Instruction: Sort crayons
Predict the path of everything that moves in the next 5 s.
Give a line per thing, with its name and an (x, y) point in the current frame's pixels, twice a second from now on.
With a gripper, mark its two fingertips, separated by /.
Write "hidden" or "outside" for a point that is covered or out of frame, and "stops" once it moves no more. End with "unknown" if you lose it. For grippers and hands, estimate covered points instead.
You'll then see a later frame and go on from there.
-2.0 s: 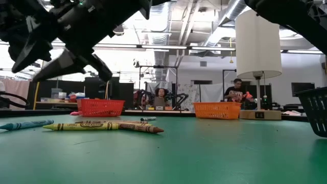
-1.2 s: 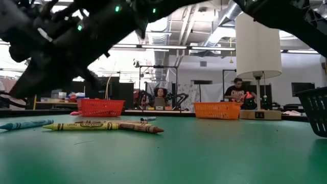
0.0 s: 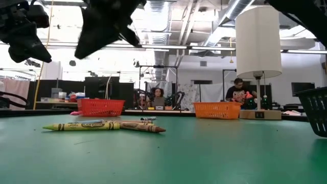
teal crayon: (87, 122) (87, 122) (87, 122) (87, 122) (87, 122) (88, 122) (95, 119) (122, 92) (165, 90) (179, 83) (185, 82)
robot's right gripper: (80, 59)/(80, 59) (73, 58)/(75, 60) (72, 96)/(68, 92) (85, 125)/(74, 118) (92, 130)/(83, 124) (96, 129)/(93, 128) (89, 120)/(89, 120) (110, 85)/(110, 85) (165, 90)/(165, 90) (177, 83)/(177, 83) (183, 81)/(183, 81)

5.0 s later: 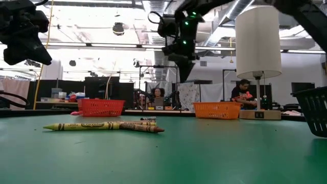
teal crayon: (185, 82) (195, 91) (204, 100) hidden hidden hidden hidden hidden hidden hidden hidden
robot's left gripper: (51, 62)/(51, 60) (57, 60)/(58, 58) (58, 59)/(59, 57) (59, 59)/(60, 57) (59, 59)/(60, 57) (59, 59)/(60, 57) (59, 60)/(60, 57) stops
robot's right gripper: (183, 81)/(183, 81) (199, 94)/(199, 94) (202, 102)/(202, 102) (208, 103)/(209, 102) (176, 83)/(177, 84) (141, 76)/(140, 76) (153, 105)/(151, 104) (141, 100)/(139, 99) (133, 96)/(132, 94) (141, 101)/(138, 97) (148, 106)/(137, 98)

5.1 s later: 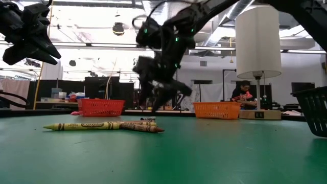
gray crayon: (148, 119) (148, 119) (155, 119) (159, 118) (161, 80) (191, 51) (236, 22) (278, 6) hidden hidden hidden
robot's right gripper: (150, 111)/(139, 104) (160, 127)/(148, 122) (165, 128)/(159, 127) (157, 118)/(156, 117) (153, 80)/(153, 80) (185, 64)/(185, 65) (221, 22)/(221, 22) (320, 8)/(320, 8) outside outside outside

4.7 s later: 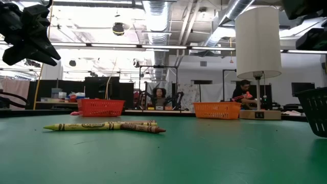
peach crayon: (132, 122) (132, 122) (132, 122) (132, 122) (132, 122) (132, 122) (130, 123) (130, 123) (129, 122) (112, 80) (105, 53)
pinkish-red crayon: (133, 122) (133, 122) (133, 122) (133, 122) (133, 122) (130, 121) (114, 120) (104, 118) (99, 117) (96, 116) (94, 116)
robot's right gripper: outside outside (186, 28)/(186, 37) (145, 48)/(146, 52) (124, 74)/(123, 77) (131, 96)/(128, 96) (143, 125)/(139, 124) (141, 126)/(139, 125) (140, 121)/(140, 121) (121, 82)/(121, 82) (109, 57)/(109, 57)

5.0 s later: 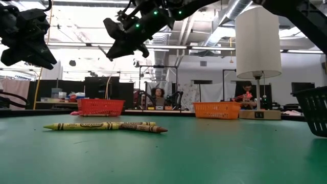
peach crayon: (105, 53) (114, 66) (114, 78) hidden hidden hidden hidden hidden hidden hidden hidden
robot's left gripper: (53, 66)/(56, 63) (54, 66)/(56, 63) (53, 67)/(56, 63) (53, 67)/(56, 63) (53, 67)/(56, 63) (59, 64)/(61, 62) (72, 81)/(72, 81) (74, 84)/(74, 84) (65, 103)/(65, 103) (71, 111)/(71, 111) (99, 113)/(99, 113)
robot's right gripper: (109, 57)/(109, 57) (119, 61)/(119, 61) (120, 76)/(120, 76) (112, 88)/(112, 88) (114, 91)/(116, 92) (113, 54)/(115, 55) outside outside outside outside outside

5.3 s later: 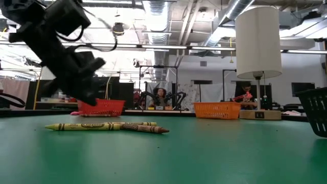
pinkish-red crayon: (94, 116) (94, 116) (94, 116) (94, 116) (94, 116) (94, 116) (94, 116) (96, 116) (121, 116) (152, 117) (171, 117)
robot's left gripper: (96, 103)/(96, 103) (84, 93)/(84, 93) (75, 102)/(75, 102) (81, 113)/(81, 113) (98, 104)/(98, 104) (68, 104)/(68, 104) (71, 109)/(71, 109) (78, 115)/(78, 115) (107, 101)/(107, 101) (131, 28)/(131, 28) outside
robot's right gripper: outside outside outside outside outside outside outside outside outside (179, 39)/(179, 39) (184, 112)/(184, 112)

